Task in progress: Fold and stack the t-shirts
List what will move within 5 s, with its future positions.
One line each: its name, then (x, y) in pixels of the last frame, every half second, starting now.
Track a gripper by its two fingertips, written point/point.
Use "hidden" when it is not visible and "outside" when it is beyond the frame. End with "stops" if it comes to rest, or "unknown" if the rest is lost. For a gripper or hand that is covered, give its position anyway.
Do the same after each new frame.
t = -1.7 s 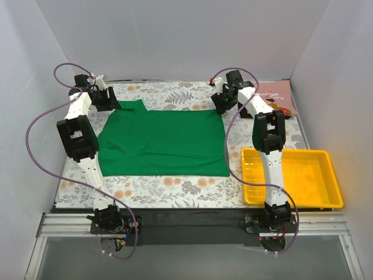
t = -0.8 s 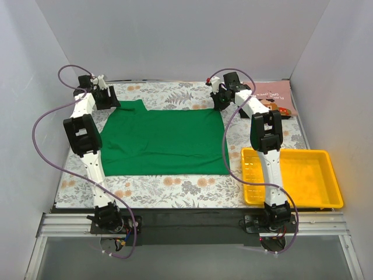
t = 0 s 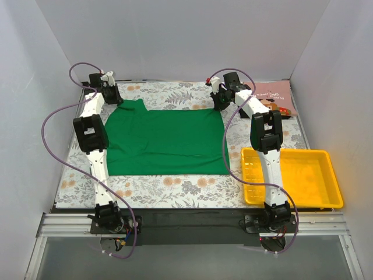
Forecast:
green t-shirt: (161, 142) (162, 141) (162, 141) (162, 146) (163, 151) stops
robot's left gripper: (122, 102)/(124, 102) (125, 95)/(125, 95) (114, 91)/(115, 91) (110, 107)/(112, 107) (109, 132)/(110, 132) (112, 152)/(113, 152) (109, 155)/(114, 156) (106, 135)/(112, 134) (105, 133)/(109, 132) (102, 138)/(103, 137) (100, 140)/(103, 139)
robot's right gripper: (216, 109)/(216, 109) (217, 109)/(217, 109) (221, 108)/(221, 108) (223, 114)/(223, 114) (224, 123)/(224, 123) (223, 131)/(223, 131) (223, 134)/(223, 134) stops

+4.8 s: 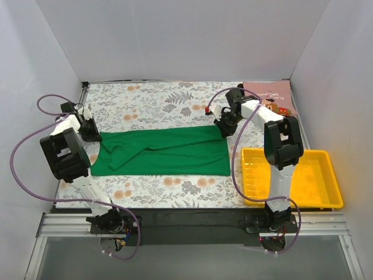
robot's left gripper: (101, 140)/(102, 140) (101, 130)/(108, 130) (126, 139)/(135, 141) (130, 144)/(137, 146) (132, 145)/(138, 147) (132, 142)/(140, 145) (132, 143)/(140, 146) (137, 145)/(139, 146) (140, 149)/(142, 150) (136, 143)/(143, 146) (125, 156)/(132, 156)

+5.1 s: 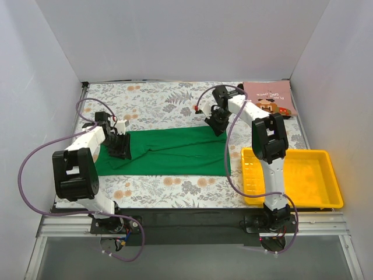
green t-shirt: (163, 152) (170, 150) (173, 147) (174, 147) (173, 152) (174, 151) (174, 150) (175, 137) stops
robot's left gripper: (124, 158)/(131, 158) (127, 132)/(132, 132) (136, 112)/(143, 112) (145, 132)/(151, 132) (166, 126)/(172, 126) (159, 115)/(165, 116) (162, 122)/(166, 121) (162, 109)/(168, 108) (153, 112)/(160, 113) (153, 159)/(157, 159) (152, 163)/(156, 163)
robot's right gripper: (217, 135)/(217, 135) (221, 162)/(221, 162) (206, 159)/(206, 159) (206, 167)/(206, 167) (194, 184)/(194, 184) (194, 119)/(194, 119) (196, 122)/(196, 122) (198, 108)/(198, 108) (194, 104)/(196, 102) (188, 177)/(189, 174) (181, 179)/(183, 174)

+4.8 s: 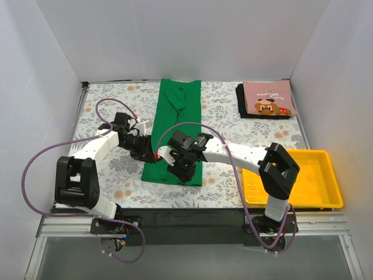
robot's left gripper: (153, 162)/(156, 162) (152, 164)/(156, 163) (152, 163)/(156, 163) (152, 163)/(156, 163) (152, 163)/(156, 163) (152, 163)/(155, 163) (150, 159)/(156, 159) (147, 163)/(149, 172) (158, 169)/(158, 177) (162, 177)/(163, 184) (164, 175)/(165, 181)
robot's right gripper: (183, 182)/(184, 178) (180, 179)/(183, 173) (178, 180)/(182, 174) (180, 176)/(180, 176) (176, 175)/(176, 175) (173, 174)/(173, 174) (179, 161)/(183, 154) (200, 181)/(199, 171) (195, 179)/(195, 172) (194, 172)/(196, 166) (193, 173)/(195, 167)

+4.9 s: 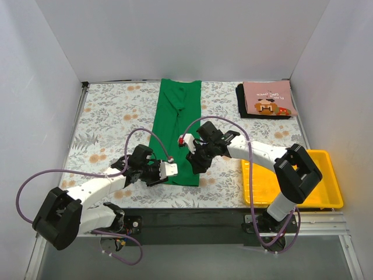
robot's left gripper: (163, 175)/(164, 182) (164, 175)/(165, 180) (165, 176)/(165, 178) (169, 170)/(169, 171) (171, 173)/(171, 175) (174, 175)/(174, 177) (172, 179)/(172, 186) (152, 172)/(152, 181) (153, 177)/(152, 187) (155, 180)/(153, 189) (159, 184)/(159, 185)
robot's right gripper: (193, 173)/(195, 167) (193, 173)/(195, 167) (193, 171)/(196, 166) (193, 171)/(196, 166) (193, 172)/(196, 167) (193, 172)/(196, 167) (195, 170)/(198, 164) (203, 177)/(202, 164) (202, 187)/(200, 175) (195, 188)/(193, 178) (192, 183)/(192, 183)

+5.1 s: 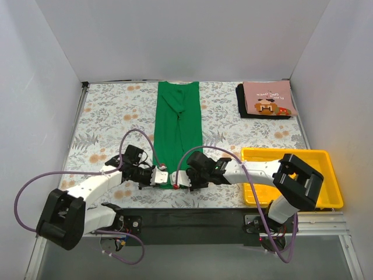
green t-shirt: (178, 137) (178, 133) (178, 125) (178, 122) (178, 121) (178, 121) (178, 121) (178, 120) (177, 115) (179, 133) (180, 145)
robot's left gripper: (160, 185)/(160, 186) (165, 168)/(165, 169) (164, 132)/(164, 134) (162, 120)/(162, 121) (160, 115)/(161, 119) (156, 126)/(159, 132) (162, 146)/(164, 154) (161, 150)/(162, 152) (163, 131)/(163, 132) (162, 155)/(162, 156) (162, 143)/(162, 145)
robot's right gripper: (193, 184)/(193, 184) (193, 168)/(193, 168) (190, 132)/(190, 132) (189, 118)/(189, 118) (189, 118)/(189, 110) (195, 125)/(194, 116) (197, 152)/(196, 145) (197, 148)/(197, 148) (198, 132)/(198, 132) (203, 154)/(203, 154) (202, 143)/(202, 143)

